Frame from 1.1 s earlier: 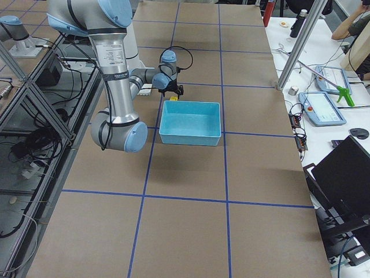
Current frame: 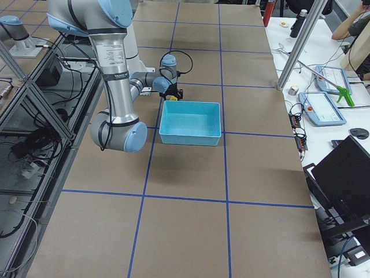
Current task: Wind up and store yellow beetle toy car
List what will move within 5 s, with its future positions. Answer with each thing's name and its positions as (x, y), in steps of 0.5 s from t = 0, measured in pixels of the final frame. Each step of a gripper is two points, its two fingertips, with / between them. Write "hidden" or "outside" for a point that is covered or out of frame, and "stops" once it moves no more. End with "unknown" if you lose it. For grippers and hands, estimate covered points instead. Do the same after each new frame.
yellow beetle toy car: (173, 101) (177, 94) (180, 88) (183, 85) (183, 100) (187, 117) (187, 125) stops
robot's right gripper: (166, 101)/(179, 102) (170, 100)/(176, 101) (174, 86)/(180, 86) (180, 82)/(188, 82) (180, 104)/(187, 103) (185, 119)/(193, 119) (183, 123)/(190, 123) (180, 122)/(190, 122) (181, 111)/(197, 112) (200, 106)/(214, 116) (207, 125)/(210, 143)

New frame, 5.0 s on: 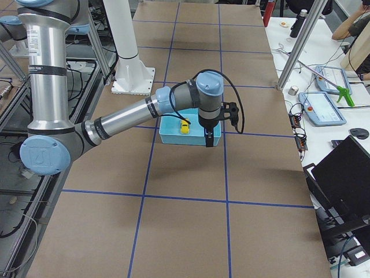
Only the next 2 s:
robot's right gripper: (207, 124)/(210, 142) (202, 156)/(200, 176) (201, 164)/(199, 183) (202, 166)/(200, 186) (201, 167)/(199, 187)

